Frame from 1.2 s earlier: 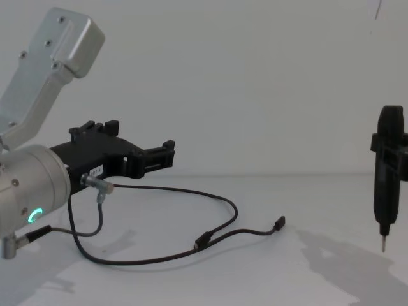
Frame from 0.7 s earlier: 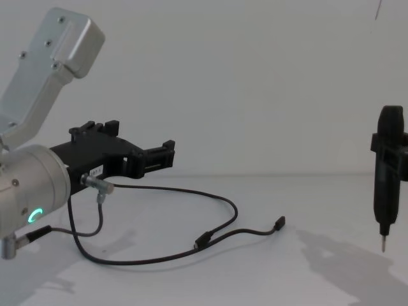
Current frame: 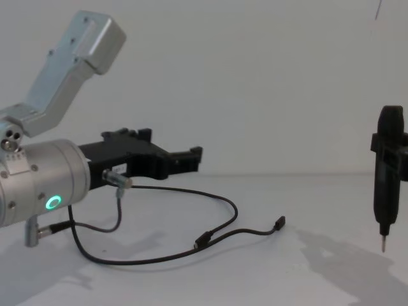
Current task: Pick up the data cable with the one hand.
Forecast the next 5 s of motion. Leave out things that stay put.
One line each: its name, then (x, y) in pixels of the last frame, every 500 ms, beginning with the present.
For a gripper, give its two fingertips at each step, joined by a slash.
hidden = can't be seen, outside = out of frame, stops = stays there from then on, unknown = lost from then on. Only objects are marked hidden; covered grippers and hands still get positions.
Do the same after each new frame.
black data cable: (173, 227) (173, 227) (173, 227) (173, 227) (173, 227) (173, 227) (173, 225) (174, 222) (179, 220) stops
black voltage tester pen: (388, 171) (388, 171) (388, 171) (388, 171) (388, 171) (388, 171) (388, 171) (388, 171) (388, 171) (381, 163) (366, 143)
left gripper: (147, 136)/(198, 159) (181, 173)/(227, 193) (202, 204)/(245, 223) (213, 218)/(253, 237) (223, 224)/(258, 244) (230, 229)/(260, 248) (232, 229)/(249, 241) (234, 229)/(238, 233) (233, 215)/(236, 220) (230, 207)/(233, 212) (224, 207)/(227, 212)
right gripper: (375, 143)/(393, 140) (375, 143)/(393, 140) (375, 143)/(393, 140) (375, 143)/(393, 140) (375, 143)/(393, 140) (375, 143)/(393, 140) (375, 143)/(393, 140) (375, 143)/(393, 140) (375, 143)/(393, 140) (370, 135)/(389, 132) (356, 115)/(377, 113)

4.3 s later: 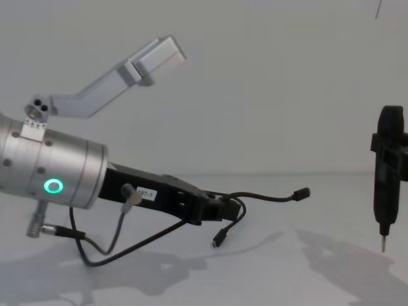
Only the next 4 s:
black voltage tester pen: (388, 171) (372, 151) (356, 131) (342, 121) (329, 123) (316, 123) (306, 122) stops
left gripper: (232, 207)/(235, 212) (227, 207)/(230, 212) (221, 207)/(224, 212) (218, 207)/(221, 212) stops
right gripper: (375, 143)/(393, 140) (362, 123)/(381, 121) (348, 102)/(369, 102) (335, 92)/(358, 92) (322, 94)/(345, 95) (309, 95)/(332, 96) (299, 94)/(322, 96) stops

